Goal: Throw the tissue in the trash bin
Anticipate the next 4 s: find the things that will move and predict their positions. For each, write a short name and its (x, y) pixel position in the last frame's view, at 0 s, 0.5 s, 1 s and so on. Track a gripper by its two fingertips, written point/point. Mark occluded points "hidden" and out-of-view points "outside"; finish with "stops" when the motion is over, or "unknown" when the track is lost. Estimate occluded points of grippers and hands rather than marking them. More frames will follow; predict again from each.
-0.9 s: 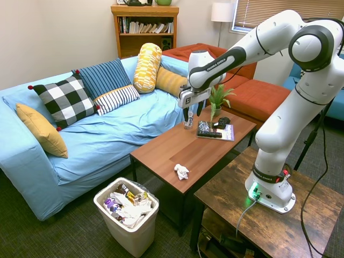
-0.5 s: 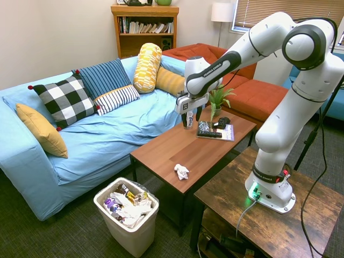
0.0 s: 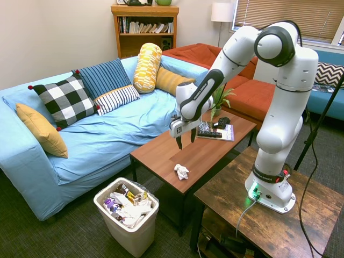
crumpled white tissue: (182, 172) (182, 172) (182, 172) (181, 172) (181, 172) (169, 166) (157, 168) (147, 177) (137, 185)
robot gripper: (181, 149)/(192, 142) (176, 169)/(187, 162) (175, 173)/(186, 166) (176, 175)/(185, 169) (177, 175)/(182, 170) (164, 168)/(167, 166) (151, 171)/(153, 169) (140, 180)/(143, 177) (130, 188)/(132, 186)

